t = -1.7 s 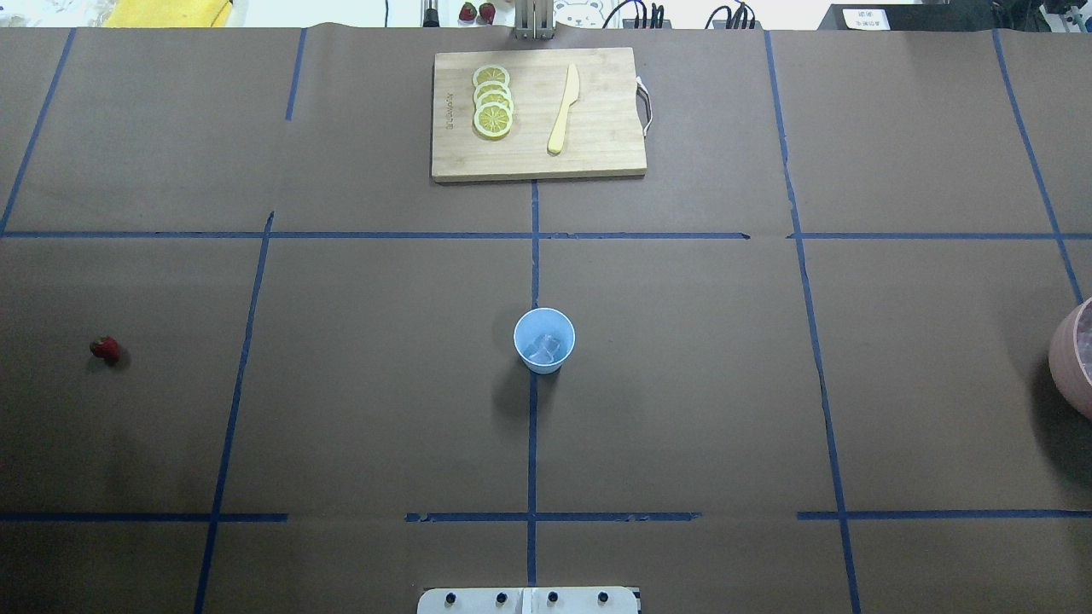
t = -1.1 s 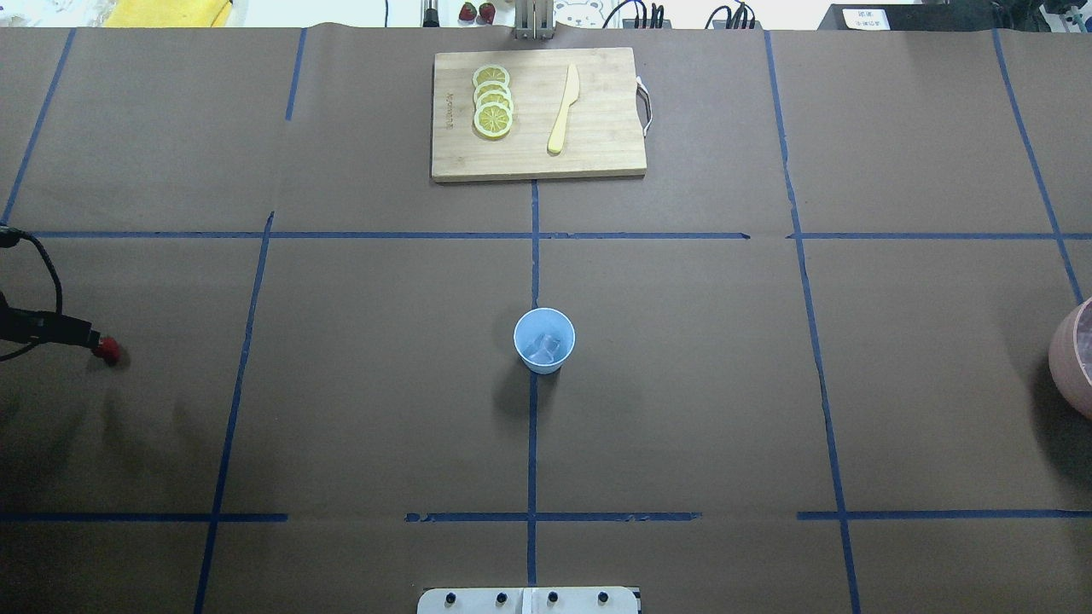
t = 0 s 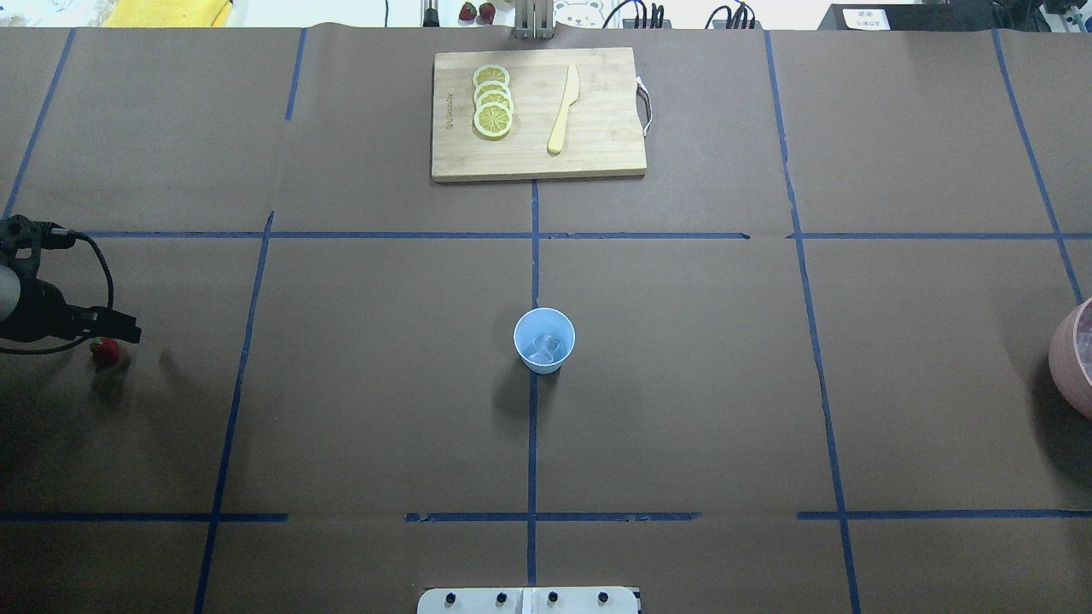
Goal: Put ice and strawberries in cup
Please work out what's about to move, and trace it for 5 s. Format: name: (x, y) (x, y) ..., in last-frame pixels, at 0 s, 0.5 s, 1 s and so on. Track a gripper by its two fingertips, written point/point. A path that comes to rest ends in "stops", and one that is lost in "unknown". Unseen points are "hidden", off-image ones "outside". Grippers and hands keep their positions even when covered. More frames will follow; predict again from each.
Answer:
red strawberry: (106, 350) (106, 350) (106, 350) (106, 350) (107, 350) (109, 351) (102, 337) (116, 319) (242, 300) (384, 297) (509, 319)
robot's left gripper: (77, 333)/(137, 336) (74, 336)/(134, 339) (75, 338)/(133, 341) (75, 340)/(132, 343) (83, 343)/(129, 345) (103, 347)/(124, 348) (106, 339)/(127, 339) (91, 309)/(116, 311) (195, 272)/(222, 274) (377, 294)/(404, 292) (497, 319)/(522, 315)

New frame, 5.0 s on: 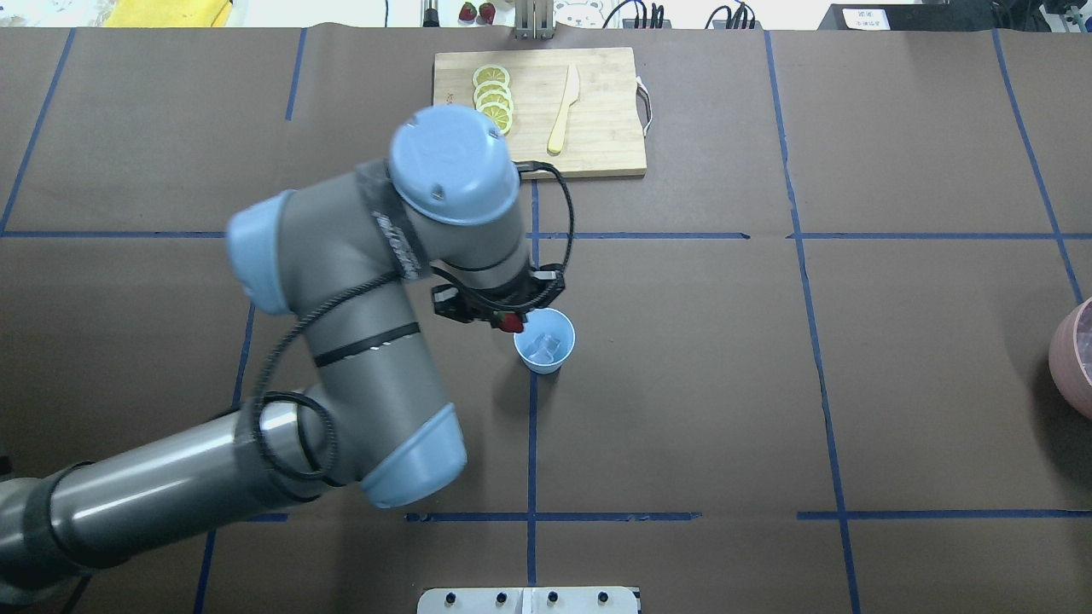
red strawberry: (508, 319) (534, 325) (539, 334) stops
robot's left gripper: (494, 319)/(520, 314) (531, 327)/(555, 322) (522, 328)/(562, 321) (498, 326)/(569, 315) (344, 277)/(415, 282) (115, 203)/(182, 223) outside outside outside outside outside

